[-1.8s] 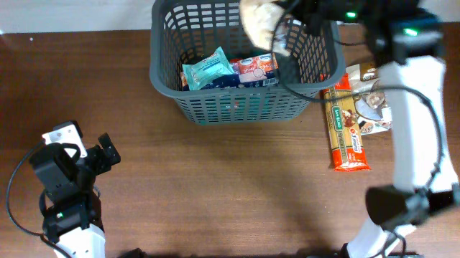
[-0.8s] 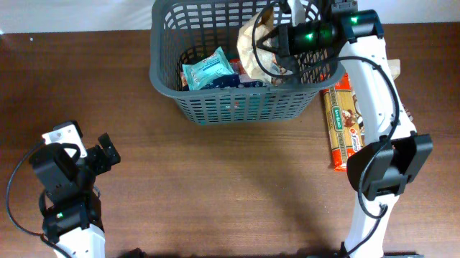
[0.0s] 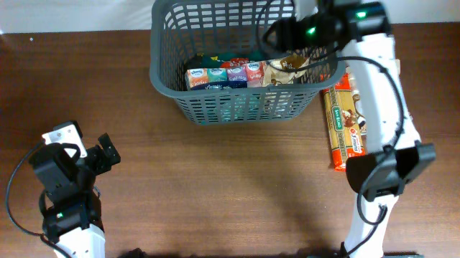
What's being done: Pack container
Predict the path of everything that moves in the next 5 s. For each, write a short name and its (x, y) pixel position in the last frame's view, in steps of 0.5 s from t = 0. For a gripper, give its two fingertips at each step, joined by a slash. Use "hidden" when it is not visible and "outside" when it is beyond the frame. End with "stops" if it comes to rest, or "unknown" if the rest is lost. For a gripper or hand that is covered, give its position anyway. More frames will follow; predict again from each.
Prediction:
beige and brown pouch with clear window: (377, 97) (377, 97) (377, 97) (377, 97) (377, 97) (378, 98) (377, 95) hidden hidden (238, 21) (227, 37)
right gripper: (264, 44)/(267, 30) (333, 47)/(340, 24) (405, 67)/(415, 39) (400, 91)/(401, 67) (378, 102)/(380, 79) (364, 120)/(360, 92) (368, 112)/(367, 100) outside outside (244, 25)/(241, 18) (238, 54)/(236, 45)

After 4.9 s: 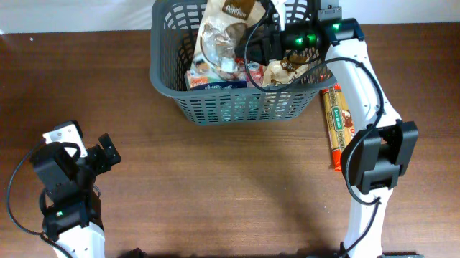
orange spaghetti packet: (344, 122) (344, 122) (344, 122) (344, 122) (344, 122) (344, 122) (344, 122) (344, 122) (345, 118) (346, 113) (355, 66)
right gripper: (236, 54)/(236, 47) (269, 56)/(263, 36) (365, 62)/(364, 31) (372, 105)/(378, 76) (349, 151)/(378, 148) (340, 145)/(375, 146) (326, 138)/(360, 135) (327, 140)/(356, 134) (335, 136)/(357, 133) (342, 130)/(359, 130) (353, 76)/(366, 78)

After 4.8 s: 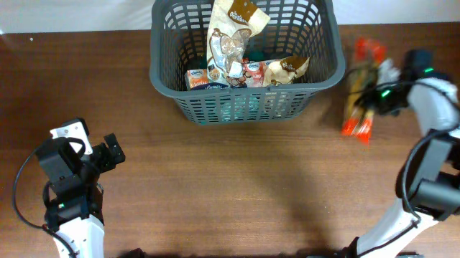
orange spaghetti packet: (363, 90) (344, 30) (314, 12) (277, 23) (269, 29) (271, 37) (267, 38) (257, 37) (247, 38) (248, 54) (253, 75)
right gripper: (357, 105)/(374, 109) (345, 34)/(353, 31) (315, 13)/(324, 7) (272, 25)/(289, 19) (262, 34)/(282, 30) (271, 54)/(284, 43) (270, 59)/(280, 46) (261, 57)/(273, 43) (251, 56)/(266, 42) (259, 63)/(265, 47) (270, 72)/(266, 53)

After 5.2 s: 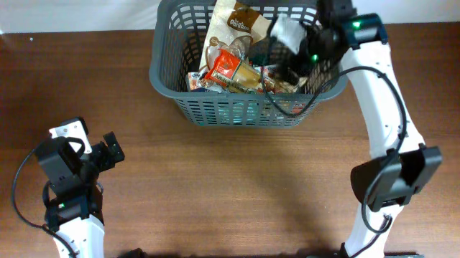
left gripper: (80, 118)/(110, 133) (74, 115)/(105, 128) (69, 112)/(100, 124) (65, 125)/(103, 131) (62, 148)/(110, 146) (57, 152)/(110, 144) (54, 151)/(108, 141) (60, 148)/(117, 138) (62, 140)/(121, 133) (57, 134)/(118, 128) (56, 133)/(117, 128)
right gripper: (275, 76)/(266, 56) (322, 70)/(323, 47) (370, 64)/(380, 38) (388, 96)/(399, 67) (386, 152)/(394, 121) (370, 225)/(378, 190) (366, 240)/(410, 236) (353, 244)/(414, 246) (349, 221)/(405, 218) (345, 178)/(397, 175) (341, 161)/(388, 166)

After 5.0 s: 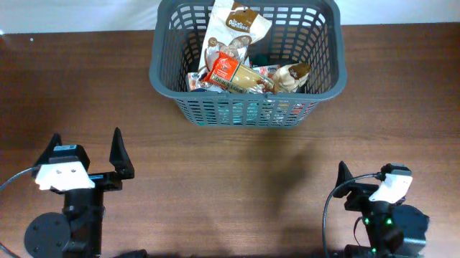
left gripper: (56, 133)/(117, 128) (56, 133)/(117, 128) (55, 133)/(116, 127) (53, 134)/(114, 127) (55, 137)/(115, 129) (62, 144)/(120, 136) (69, 150)/(125, 141) (79, 150)/(133, 144) (90, 150)/(141, 146) (100, 151)/(149, 149) (106, 155)/(152, 152)
right gripper: (341, 161)/(388, 166) (337, 163)/(379, 166) (337, 166)/(377, 166) (338, 166)/(377, 166) (335, 165)/(375, 166) (330, 165)/(371, 167) (326, 165)/(367, 167) stops

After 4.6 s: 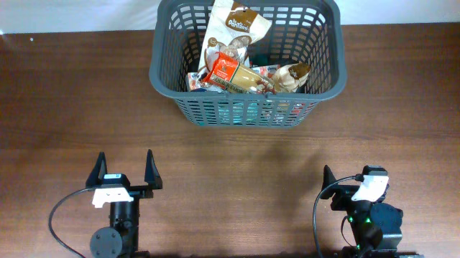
left gripper: (101, 151)/(149, 149) (106, 155)/(152, 153) (111, 160)/(155, 157) stops
right gripper: (326, 165)/(367, 167) (326, 165)/(367, 167) (326, 165)/(367, 167) (328, 161)/(369, 163) (330, 156)/(372, 157) (332, 154)/(374, 156) (334, 152)/(376, 154) stops

